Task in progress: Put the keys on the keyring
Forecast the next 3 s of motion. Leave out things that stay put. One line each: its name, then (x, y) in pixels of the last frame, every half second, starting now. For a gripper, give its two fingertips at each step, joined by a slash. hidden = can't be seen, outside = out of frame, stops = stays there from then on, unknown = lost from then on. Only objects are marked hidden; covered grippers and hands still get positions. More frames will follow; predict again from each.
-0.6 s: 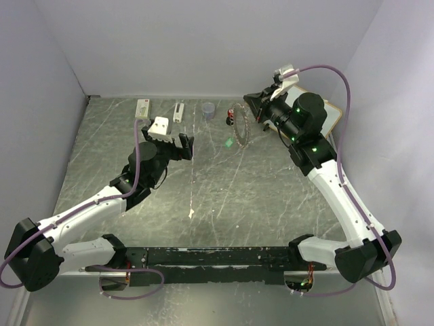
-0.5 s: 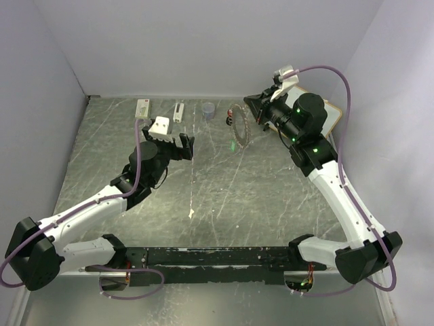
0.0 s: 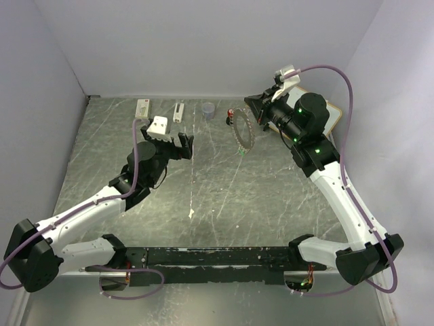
large metal keyring: (243, 130) (243, 129) (236, 129) (228, 129) (222, 138) (216, 152) (211, 165)
green-tagged key: (242, 152) hidden hidden hidden hidden hidden (190, 164)
robot's left gripper: (168, 131)/(191, 135) (168, 131)/(191, 136) (167, 131)/(190, 135) (168, 131)/(191, 135) (157, 133)/(181, 136) (146, 134)/(170, 135) (147, 135)/(171, 136)
robot's right gripper: (246, 98)/(247, 97) (246, 97)/(247, 97) (248, 96)/(249, 95) (236, 98)/(238, 97) (200, 113)/(201, 112) (207, 136)/(208, 135) (230, 145)/(239, 144)

